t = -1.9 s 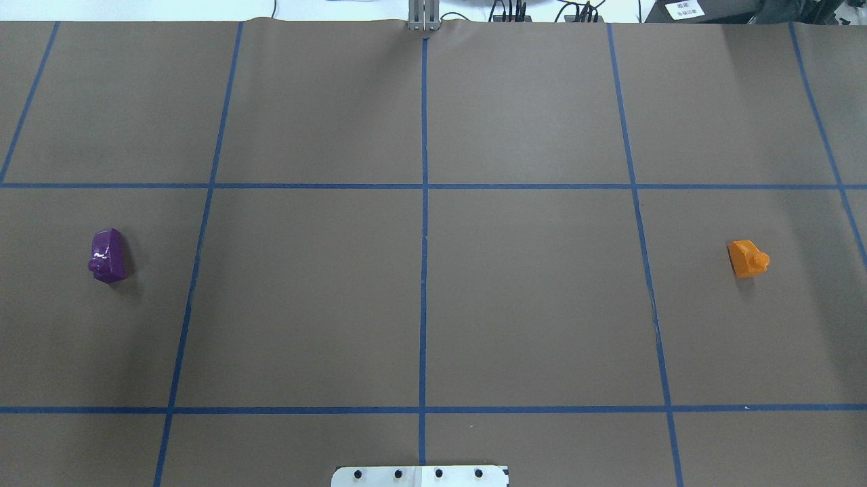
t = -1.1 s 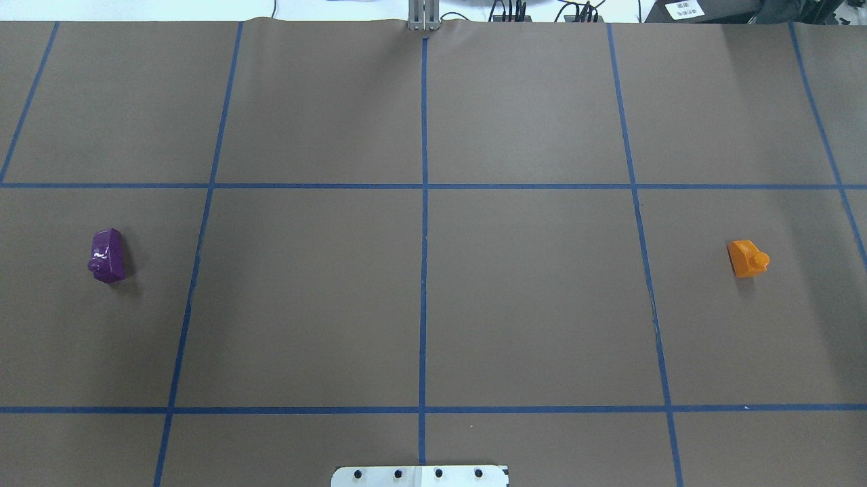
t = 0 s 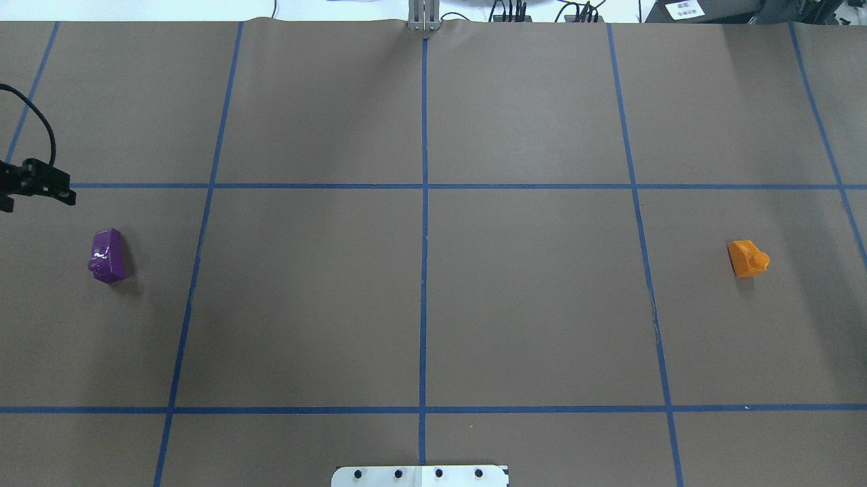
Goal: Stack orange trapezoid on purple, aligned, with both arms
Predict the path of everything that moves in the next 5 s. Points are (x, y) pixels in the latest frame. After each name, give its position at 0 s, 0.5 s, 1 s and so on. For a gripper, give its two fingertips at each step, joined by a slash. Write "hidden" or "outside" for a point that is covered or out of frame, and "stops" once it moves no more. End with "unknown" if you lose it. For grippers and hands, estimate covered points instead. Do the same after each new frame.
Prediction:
purple trapezoid block: (108, 256) (108, 256) (108, 256) (108, 256) (134, 246) (199, 226) (301, 208) (404, 202) (423, 213) (426, 221) (427, 223)
robot's left gripper: (21, 216)/(79, 209) (56, 256)/(111, 247) (69, 258)/(122, 250) (84, 256)/(126, 250) (108, 252)/(128, 250) (199, 213)/(219, 213) (324, 202)/(343, 206) (398, 193)/(415, 200) (418, 211)/(435, 218) (417, 220)/(433, 226) (412, 216)/(442, 229)

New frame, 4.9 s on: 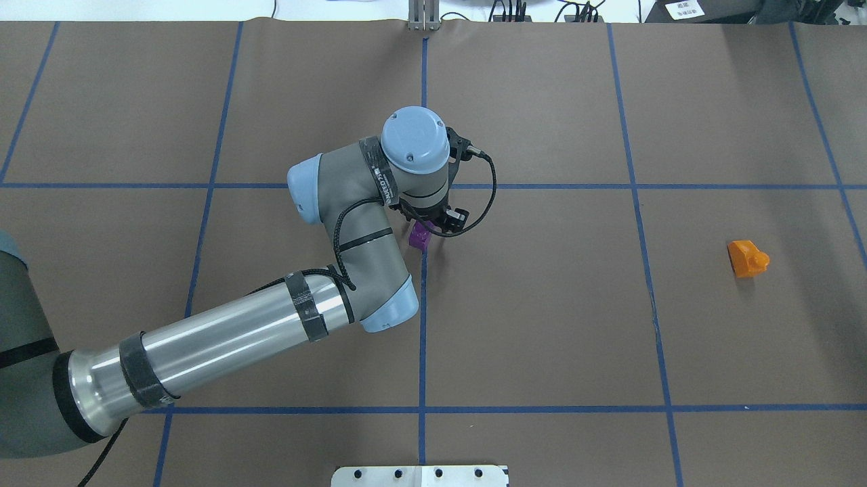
orange trapezoid block: (748, 258) (748, 258) (748, 258) (748, 258) (748, 258) (748, 258) (745, 256) (722, 232) (686, 200) (586, 188) (525, 189)
robot's left gripper: (413, 217)/(441, 229) (405, 196)/(450, 213) (383, 157)/(432, 173) (335, 139)/(388, 160) (297, 145)/(350, 168) (294, 150)/(347, 172) (294, 152)/(347, 174) (293, 150)/(346, 172) (282, 145)/(335, 167) (193, 144)/(247, 167) (112, 141)/(166, 165)
robot's right gripper: outside outside outside (799, 233)/(850, 232) (748, 258)/(796, 257) (730, 265)/(776, 263) (730, 267)/(761, 266) (731, 263)/(748, 263) (666, 207)/(686, 208) (550, 192)/(570, 196) (446, 201)/(466, 208)

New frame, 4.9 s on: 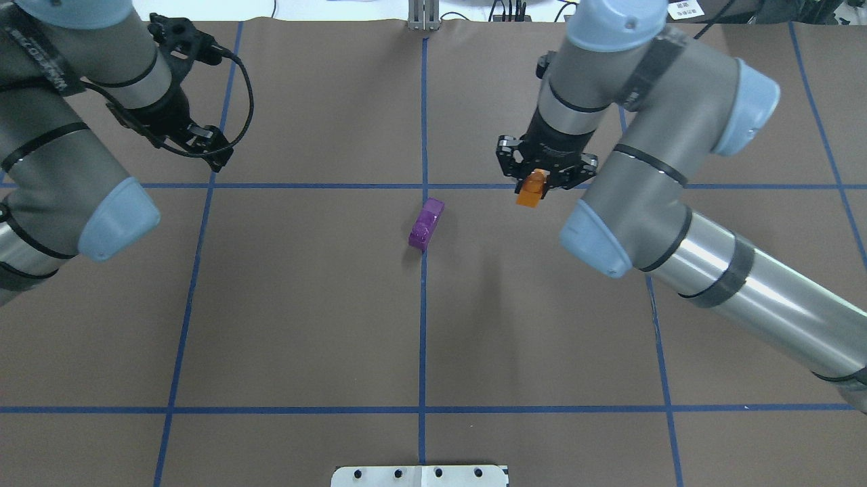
orange trapezoid block: (534, 187) (449, 205) (417, 211) (418, 211) (419, 212) (419, 214) stops
robot's left gripper: (118, 141)/(172, 165) (90, 142)/(144, 167) (88, 147)/(142, 172) stops
robot's right gripper: (454, 199)/(473, 206) (418, 213)/(436, 221) (409, 214)/(426, 223) (410, 214)/(427, 223) (411, 214)/(427, 223) (411, 217)/(428, 225) (412, 219)/(429, 228) stops

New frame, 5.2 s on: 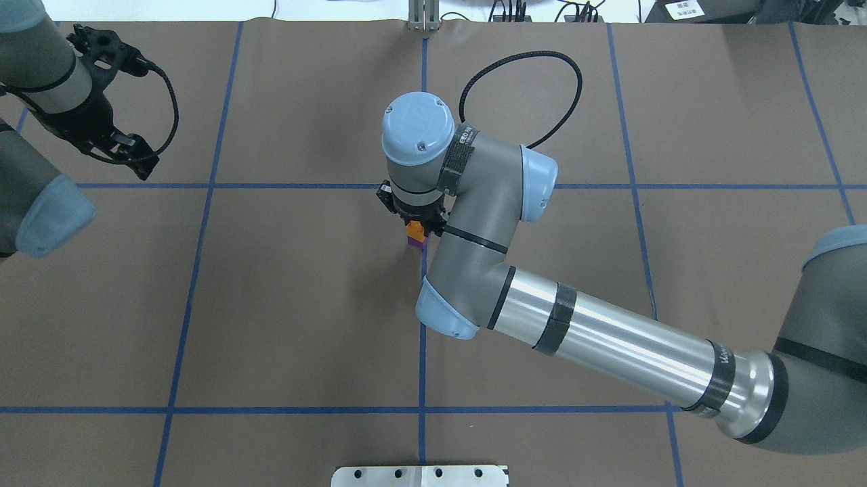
robot's left gripper: (90, 150)/(144, 174) (91, 150)/(145, 174) (90, 147)/(143, 171) (33, 124)/(86, 150) outside outside outside outside outside stops
robot's right gripper: (408, 226)/(424, 234) (397, 218)/(430, 235) (394, 186)/(441, 211) (515, 162)/(569, 177) (734, 128)/(789, 129) outside outside outside outside outside outside

